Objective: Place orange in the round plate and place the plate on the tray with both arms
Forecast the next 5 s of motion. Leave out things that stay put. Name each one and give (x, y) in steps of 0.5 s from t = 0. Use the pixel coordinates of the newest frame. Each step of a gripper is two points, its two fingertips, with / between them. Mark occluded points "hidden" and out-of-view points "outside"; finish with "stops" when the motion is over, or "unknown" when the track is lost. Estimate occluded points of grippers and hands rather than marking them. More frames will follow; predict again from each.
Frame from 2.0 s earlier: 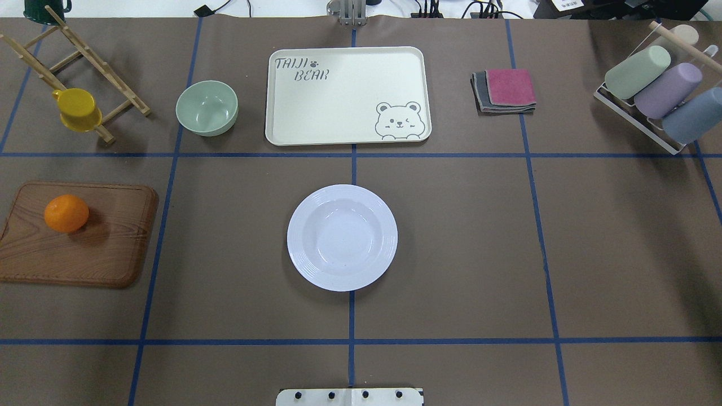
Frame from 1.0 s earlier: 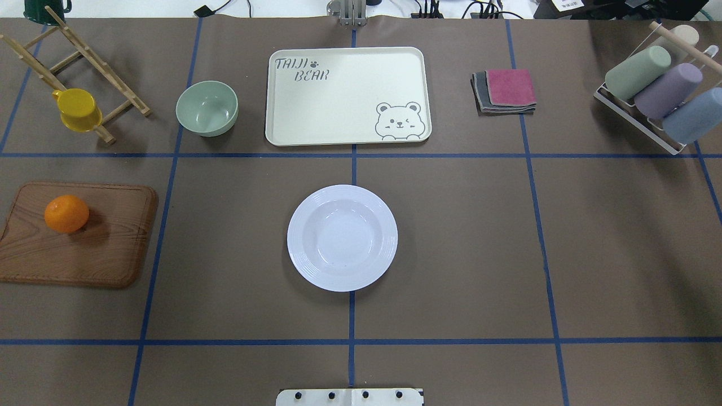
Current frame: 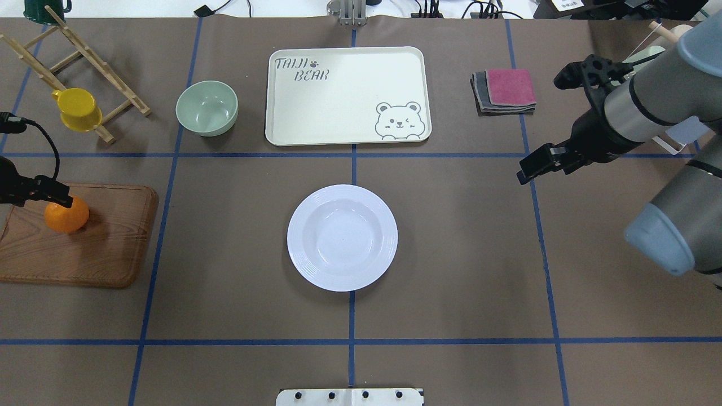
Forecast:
orange: (67, 213) (67, 213) (67, 213) (67, 213) (79, 212) (140, 200) (251, 215) (320, 222) (332, 239) (335, 247) (335, 247)
robot's left gripper: (25, 200)/(69, 202) (34, 199)/(77, 197) (44, 201)/(86, 199) (53, 207)/(91, 205) (68, 208)/(100, 205) (126, 196)/(162, 190) (234, 212)/(271, 202) (299, 219)/(334, 209) (306, 222)/(342, 212) (282, 217)/(327, 208) (193, 192)/(242, 189)
robot's right gripper: (524, 179)/(565, 170) (499, 190)/(540, 180) (501, 191)/(542, 182) (501, 191)/(542, 182) (501, 192)/(542, 182) (476, 227)/(517, 216) (440, 259)/(481, 247) (433, 260)/(473, 248) (424, 269)/(462, 256) (398, 266)/(436, 258) (398, 229)/(437, 233)

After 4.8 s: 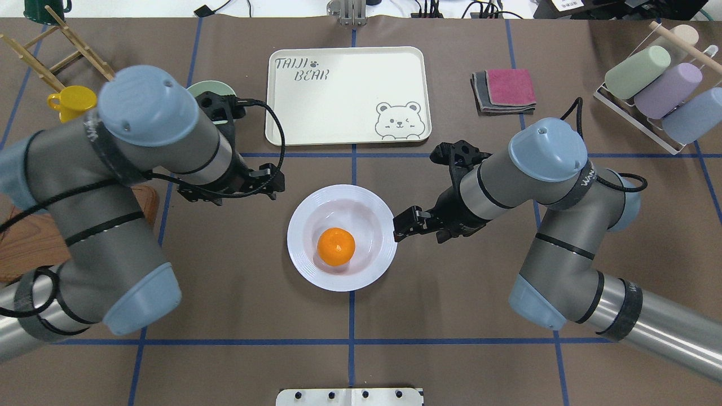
orange: (336, 246) (334, 249) (331, 246) (329, 243) (329, 244) (328, 244) (328, 244) (328, 245) (320, 244) (310, 243) (308, 234)
white round plate: (342, 237) (342, 237) (342, 237) (342, 237) (342, 237) (342, 237) (342, 237) (342, 237) (335, 236) (326, 235) (327, 231)
robot's left gripper: (222, 200)/(271, 195) (159, 186)/(210, 187) stops
robot's right gripper: (396, 239)/(435, 240) (395, 229)/(429, 236) (390, 230)/(420, 239) (387, 236)/(410, 243) (379, 245)/(403, 252) (378, 245)/(397, 250) (377, 241)/(395, 246) (375, 239)/(391, 243) (372, 238)/(383, 241) (370, 237)/(373, 238) (363, 230)/(364, 231)

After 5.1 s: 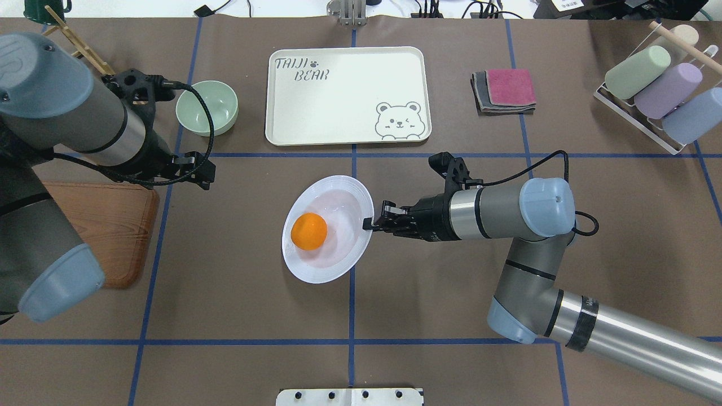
orange: (309, 231) (310, 218) (318, 181) (329, 142) (341, 102) (337, 85) (332, 89) (333, 94) (344, 98) (368, 95) (348, 98)
white round plate: (328, 229) (330, 216) (339, 184) (349, 146) (358, 108) (354, 91) (348, 93) (349, 98) (351, 103) stops
robot's left gripper: (154, 183)/(205, 184) (150, 178)/(202, 179) (121, 155)/(173, 160) (41, 110)/(94, 122) (12, 93)/(66, 107) (9, 92)/(62, 106) (9, 92)/(62, 106) (9, 92)/(62, 105) (9, 92)/(62, 105) (9, 92)/(62, 106) (3, 93)/(56, 108)
robot's right gripper: (363, 225)/(365, 226) (370, 214)/(372, 215) (380, 189)/(381, 190) (408, 141)/(408, 142) (399, 110)/(400, 112) (383, 102)/(383, 104) (376, 106)/(376, 108) (376, 111)/(377, 113) (367, 88)/(382, 111) (379, 95)/(400, 127) (406, 128)/(433, 161)

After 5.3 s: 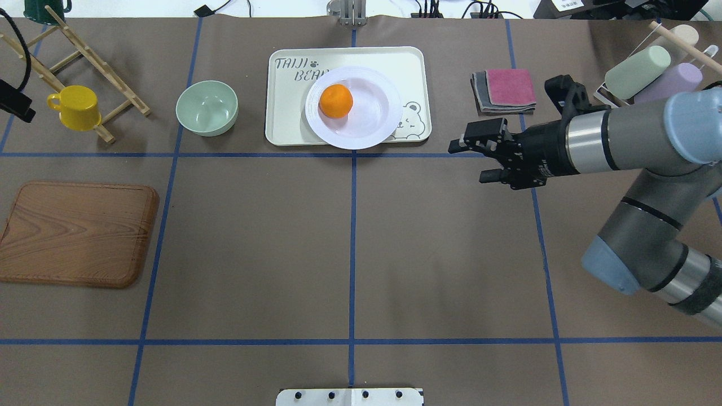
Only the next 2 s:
robot's left gripper: outside/(25, 117) outside outside outside outside
robot's right gripper: (452, 149)/(481, 176) (554, 166)/(586, 179) (649, 184)/(688, 188) outside outside

